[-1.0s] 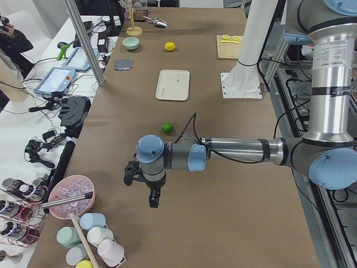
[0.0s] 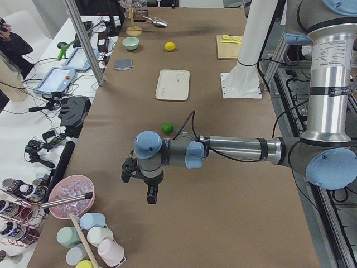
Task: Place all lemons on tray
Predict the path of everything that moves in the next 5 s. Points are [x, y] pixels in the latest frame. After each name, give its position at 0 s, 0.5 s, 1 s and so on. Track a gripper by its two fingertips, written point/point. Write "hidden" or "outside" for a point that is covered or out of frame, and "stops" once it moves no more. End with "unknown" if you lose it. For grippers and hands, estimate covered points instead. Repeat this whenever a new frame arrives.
yellow lemon: [170, 46] [170, 46] [170, 46] [170, 46] [170, 46] [170, 46] [167, 48] [166, 51] [168, 57] [170, 63] [172, 68]
green lime: [167, 128] hidden hidden [167, 128] [168, 128] [168, 128] [168, 128] [167, 123] [167, 109] [167, 96] [169, 88]
left gripper: [151, 204]/[153, 200] [145, 185]/[147, 182] [144, 164]/[146, 161] [150, 144]/[152, 141] [156, 139]/[158, 136] [162, 134]/[164, 131] [164, 134]/[166, 130] [165, 128]/[167, 124] [165, 114]/[167, 111] [164, 101]/[166, 97] [166, 92]/[168, 89]
right gripper: outside outside [167, 36]/[167, 34] [166, 43]/[167, 41] [168, 45]/[168, 43] [169, 47]/[169, 44] [167, 48]/[167, 46] [166, 52]/[166, 49] [168, 57]/[168, 55] [170, 63]/[170, 60] [172, 67]/[172, 64]

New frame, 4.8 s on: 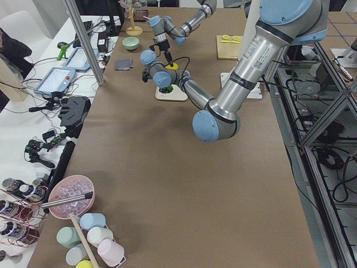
green lime: [167, 88] [171, 87] [174, 87] [175, 88] [176, 89] hidden hidden [176, 89] stops
left gripper: [164, 93]/[166, 89] [168, 91]/[170, 88] [168, 91]/[170, 88] [161, 94]/[162, 91] [152, 107]/[153, 104] [140, 132]/[142, 129] [140, 162]/[142, 159] [144, 192]/[146, 189] [147, 200]/[148, 197] [149, 197]/[150, 194] [150, 197]/[152, 193]
right gripper: [171, 66]/[171, 64] [172, 68]/[172, 65] [171, 64]/[171, 62] [166, 50]/[167, 48] [165, 39]/[166, 37] [170, 32]/[170, 30] outside outside outside outside outside

